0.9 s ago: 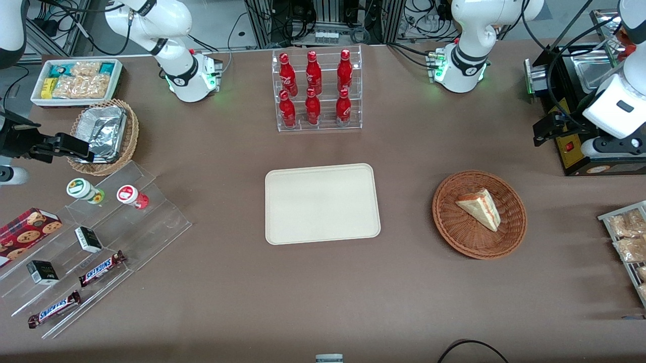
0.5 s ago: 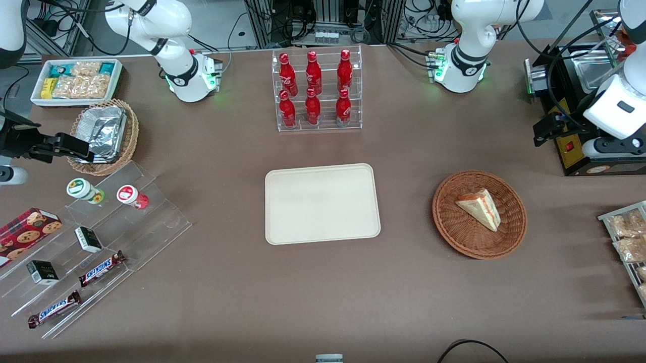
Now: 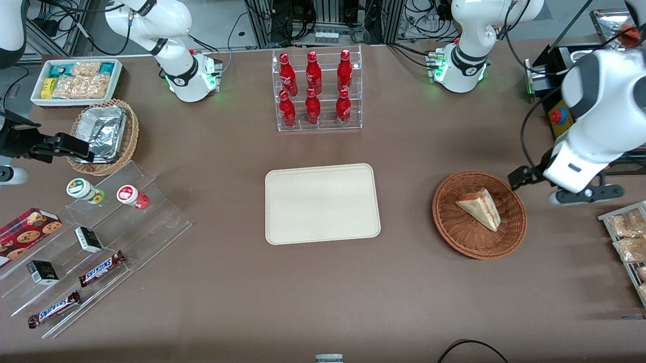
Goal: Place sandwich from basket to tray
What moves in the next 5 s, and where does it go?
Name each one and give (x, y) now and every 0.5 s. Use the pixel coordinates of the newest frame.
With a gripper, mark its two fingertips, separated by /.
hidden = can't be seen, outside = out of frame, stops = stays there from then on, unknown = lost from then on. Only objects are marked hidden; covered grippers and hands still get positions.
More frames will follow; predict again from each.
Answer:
triangular sandwich: (480, 208) (480, 208) (480, 208) (480, 208) (480, 208) (450, 210) (421, 213) (391, 213) (360, 207) (330, 201) (321, 200)
gripper: (514, 186)/(550, 182) (497, 208)/(523, 194) (486, 214)/(506, 198) (474, 211)/(494, 194) (473, 208)/(487, 197) (484, 206)/(490, 201) (440, 201)/(446, 198) (369, 197)/(374, 196) (327, 196)/(332, 195) (320, 191)/(324, 191) (312, 189)/(328, 189)

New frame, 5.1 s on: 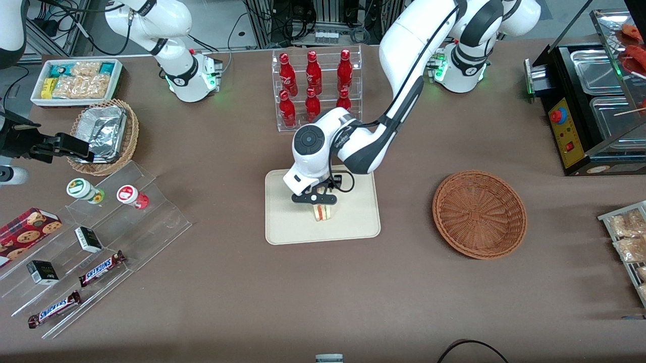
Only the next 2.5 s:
gripper: (310, 189)/(329, 189) (329, 187)/(361, 184) (405, 169)/(442, 165) (489, 151)/(530, 151) (527, 147)/(568, 147) (531, 152)/(574, 151)

